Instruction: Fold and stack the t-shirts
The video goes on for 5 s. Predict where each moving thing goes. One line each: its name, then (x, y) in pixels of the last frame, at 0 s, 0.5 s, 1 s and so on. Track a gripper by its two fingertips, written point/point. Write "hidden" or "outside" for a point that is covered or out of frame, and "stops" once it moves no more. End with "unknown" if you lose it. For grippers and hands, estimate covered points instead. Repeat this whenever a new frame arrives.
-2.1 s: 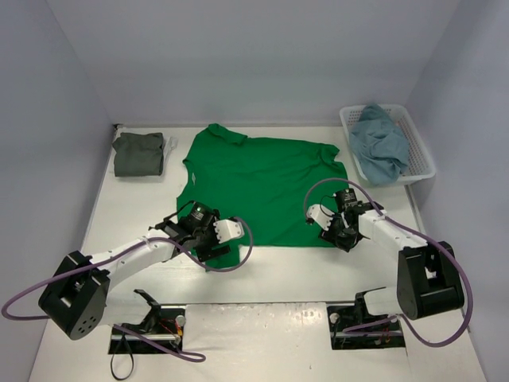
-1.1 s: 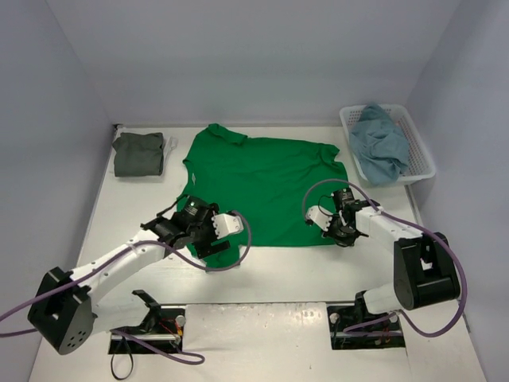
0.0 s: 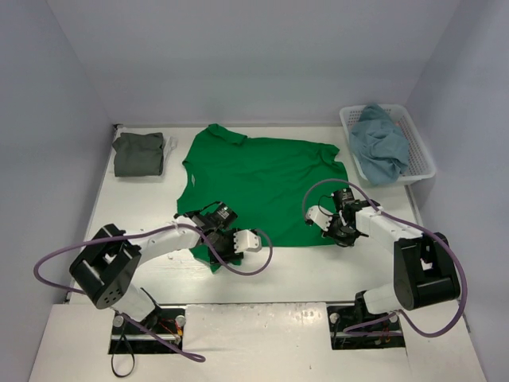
green t-shirt: (259, 193) (259, 193) (259, 193) (257, 190) (259, 187) (259, 185) (259, 182) (259, 180) stops
robot's left gripper: (225, 255)/(226, 263) (224, 259)/(224, 259) (218, 251)/(218, 251) (214, 248)/(214, 248) (209, 219)/(209, 219) (213, 207)/(213, 207) (213, 187)/(213, 187) (211, 181)/(211, 182) (212, 180)/(214, 185) (210, 176)/(212, 180) (208, 177)/(210, 181)
robot's right gripper: (343, 244)/(343, 244) (343, 244)/(343, 244) (343, 235)/(343, 235) (343, 222)/(343, 222) (340, 210)/(340, 210) (341, 199)/(341, 199) (338, 196)/(338, 196) (334, 189)/(334, 189) (333, 189)/(333, 189) (334, 187)/(337, 182) (337, 182)/(342, 177)

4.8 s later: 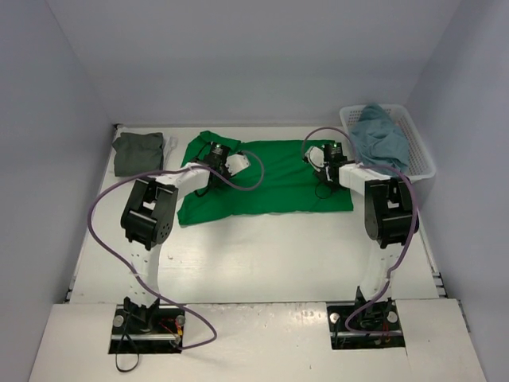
green t-shirt: (261, 177) (261, 177) (261, 177) (261, 177) (260, 184) (258, 196) (256, 203) (254, 209) stops
robot's left gripper: (209, 177)/(212, 181) (203, 175)/(208, 183) (202, 173)/(213, 184) (200, 199)/(208, 208) (196, 209)/(205, 216) (189, 226)/(195, 235) (176, 245)/(179, 251) (172, 205)/(178, 213) (183, 169)/(191, 175) (186, 168)/(194, 174) (191, 171)/(199, 176)
robot's right gripper: (336, 185)/(340, 180) (337, 175)/(343, 170) (328, 189)/(328, 189) (323, 197)/(323, 197) (323, 209)/(323, 209) (322, 226)/(322, 225) (325, 237)/(325, 236) (322, 206)/(324, 201) (321, 170)/(326, 166) (323, 159)/(331, 155) (318, 168)/(325, 164)

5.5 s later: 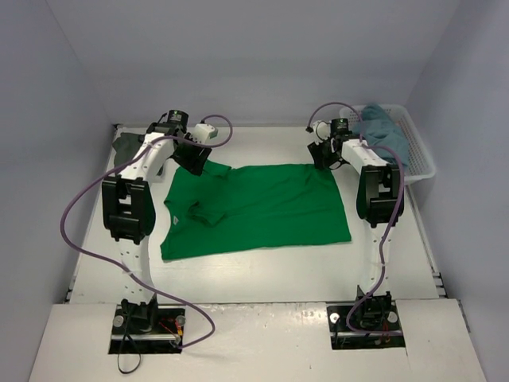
robot's left gripper: (192, 169)/(200, 175) (205, 174)/(213, 181) (213, 176)/(219, 184) (209, 168)/(215, 177) (213, 173)/(215, 175) (215, 173)/(215, 173) (214, 166)/(214, 166) (211, 163)/(211, 163) (208, 166)/(208, 166) (208, 174)/(208, 174) (207, 183)/(207, 183)
robot's right gripper: (316, 168)/(322, 164) (317, 168)/(317, 168) (317, 168)/(317, 168) (316, 168)/(316, 168) (316, 168)/(316, 168) (316, 168)/(316, 168) (315, 168)/(315, 168) (314, 173)/(314, 173) (308, 169)/(308, 169) (311, 173)/(311, 173) (316, 166)/(316, 166)

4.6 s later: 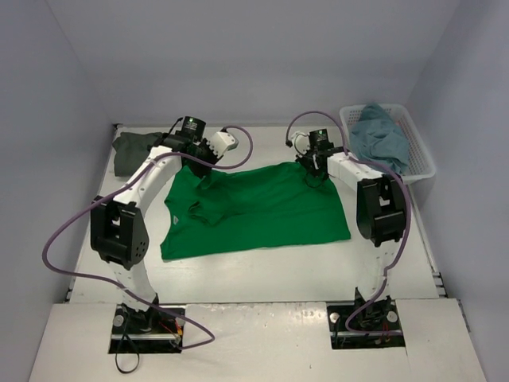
green t-shirt: (254, 210) (254, 213) (254, 216) (254, 219) (253, 223) (253, 225) stops
robot's left gripper: (208, 175)/(208, 175) (207, 185)/(207, 185) (203, 190)/(203, 190) (204, 203)/(204, 203) (201, 211)/(201, 211) (205, 233)/(205, 233) (203, 243)/(203, 243) (199, 249)/(199, 249) (199, 248)/(200, 250) (201, 242)/(201, 243) (201, 241)/(202, 242)
robot's right gripper: (313, 171)/(313, 171) (315, 169)/(315, 169) (312, 175)/(312, 175) (310, 183)/(310, 183) (317, 195)/(317, 195) (320, 211)/(320, 211) (323, 229)/(323, 229) (332, 234)/(332, 234) (335, 240)/(336, 232) (336, 219)/(340, 204) (334, 214)/(336, 210)

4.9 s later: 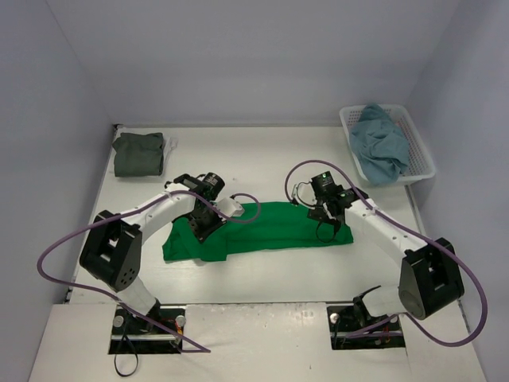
green t-shirt: (254, 227) (254, 227) (253, 223) (257, 213) (264, 205) (264, 206) (261, 212) (258, 217) (256, 227) stops
robot's left gripper: (202, 242)/(202, 242) (201, 239)/(201, 239) (200, 229)/(200, 229) (209, 198)/(209, 198) (219, 177)/(219, 177) (219, 177)/(219, 177) (219, 177)/(219, 177) (221, 177)/(221, 177) (235, 175)/(245, 183) (250, 176)/(263, 184) (241, 170)/(258, 178)
robot's right gripper: (336, 215)/(340, 202) (322, 225)/(322, 225) (321, 227)/(321, 227) (306, 237)/(306, 237) (281, 253)/(281, 253) (298, 196)/(298, 196) (301, 217)/(301, 217) (288, 234)/(288, 234) (268, 256)/(268, 256) (263, 259)/(263, 259) (263, 259)/(263, 259)

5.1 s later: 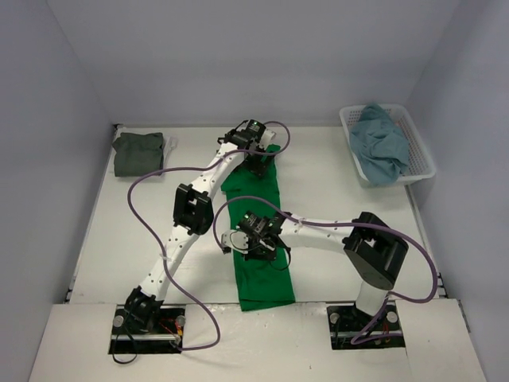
green t-shirt: (257, 227) (253, 219) (252, 216) (251, 215) (251, 215) (251, 215) (251, 215) (251, 215) (251, 215) (250, 215) (248, 207)
robot's left gripper: (240, 168)/(257, 177) (231, 161)/(249, 169) (229, 152)/(247, 160) (220, 123)/(241, 131) (173, 172)/(195, 185) (151, 213)/(174, 225) (151, 210)/(174, 221) stops
robot's right gripper: (263, 259)/(263, 259) (264, 252)/(264, 252) (269, 246)/(269, 246) (267, 242)/(270, 231) (278, 262)/(280, 241) (287, 283)/(284, 262) (284, 298)/(278, 277) (278, 295)/(273, 279) (273, 292)/(269, 281) (265, 286)/(265, 285) (267, 276)/(267, 275)

